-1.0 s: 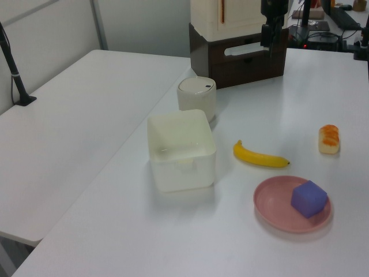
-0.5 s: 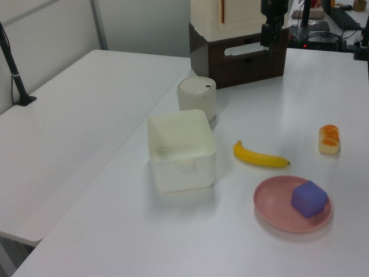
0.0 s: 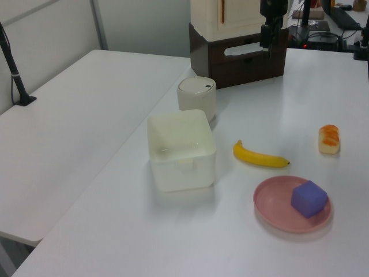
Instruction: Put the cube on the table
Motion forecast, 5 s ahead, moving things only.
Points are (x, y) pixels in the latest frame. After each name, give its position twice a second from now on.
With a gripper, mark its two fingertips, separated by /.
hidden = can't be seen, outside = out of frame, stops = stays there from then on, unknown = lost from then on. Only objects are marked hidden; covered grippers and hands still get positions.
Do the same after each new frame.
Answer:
purple cube: (309, 199) (309, 199) (309, 199) (309, 199) (309, 199) (309, 199) (307, 201) (284, 158) (269, 123) (259, 115) (252, 114)
gripper: (274, 45)/(266, 58) (268, 66)/(266, 81) (274, 101)/(280, 119) (294, 141)/(311, 160) (308, 159)/(332, 177) (306, 174)/(329, 195) (305, 190)/(318, 204) (287, 156)/(296, 169) (273, 110)/(273, 120) (269, 86)/(265, 100) (276, 54)/(269, 67)

